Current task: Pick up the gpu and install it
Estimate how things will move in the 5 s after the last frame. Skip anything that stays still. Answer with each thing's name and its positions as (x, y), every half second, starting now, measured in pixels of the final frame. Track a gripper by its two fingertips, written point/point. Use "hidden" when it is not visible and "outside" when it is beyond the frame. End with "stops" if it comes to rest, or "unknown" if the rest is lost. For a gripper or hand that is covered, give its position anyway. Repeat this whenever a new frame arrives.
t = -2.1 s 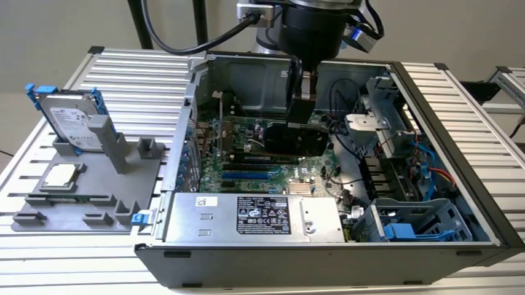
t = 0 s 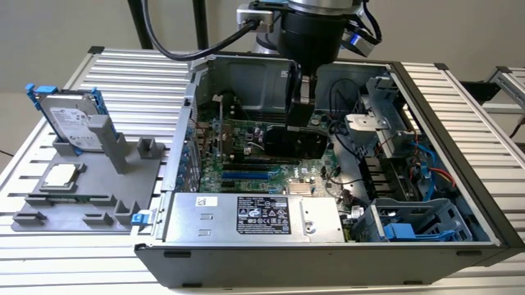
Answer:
graphics card with black cooler: (273, 139) (273, 140) (273, 140) (273, 136) (272, 129) (271, 125) (271, 122) (271, 123) (270, 125) (268, 128) (267, 130)
gripper: (290, 139)/(290, 139) (290, 140)/(290, 140) (290, 140)/(290, 140) (289, 134)/(289, 134) (288, 127)/(288, 127) (287, 121)/(287, 121) (287, 122)/(287, 122) (287, 123)/(287, 123) (286, 125)/(286, 125) (285, 128)/(285, 128) (284, 131)/(284, 131)

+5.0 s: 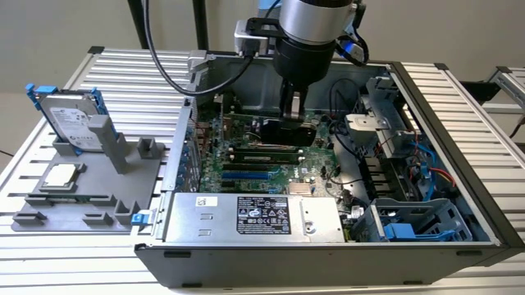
graphics card with black cooler: (267, 130) (266, 132) (265, 135) (264, 137) (263, 138) (263, 138) (262, 138) (262, 139) stops
gripper: (284, 131)/(284, 131) (282, 133)/(282, 133) (280, 136)/(280, 136) (279, 138)/(279, 138) (279, 139)/(279, 139) (279, 139)/(279, 139) (279, 139)/(279, 139) (278, 139)/(278, 139) (276, 140)/(276, 140) stops

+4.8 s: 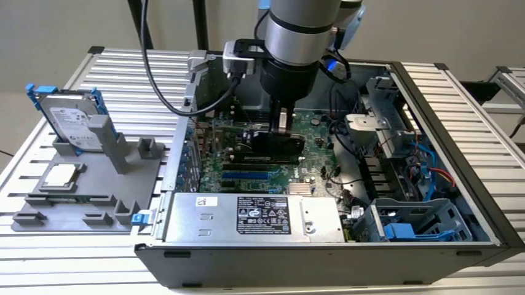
graphics card with black cooler: (259, 141) (258, 142) (258, 143) (258, 144) (258, 145) (257, 146) (256, 147) (255, 148) (254, 149) stops
gripper: (274, 141)/(274, 141) (273, 142)/(273, 142) (273, 144)/(273, 144) (273, 145)/(273, 145) (272, 146)/(272, 146) (272, 146)/(272, 146) (270, 147)/(270, 147) (269, 148)/(269, 148) (268, 150)/(268, 150) stops

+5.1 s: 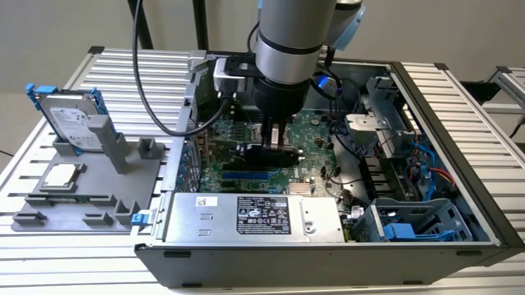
gripper: (267, 153)/(267, 153) (267, 155)/(267, 155) (267, 155)/(267, 155) (267, 155)/(267, 155) (267, 156)/(267, 156) (265, 156)/(265, 156) (265, 157)/(265, 157) (264, 159)/(264, 159) (264, 161)/(264, 161) (263, 161)/(263, 161) (259, 161)/(259, 161)

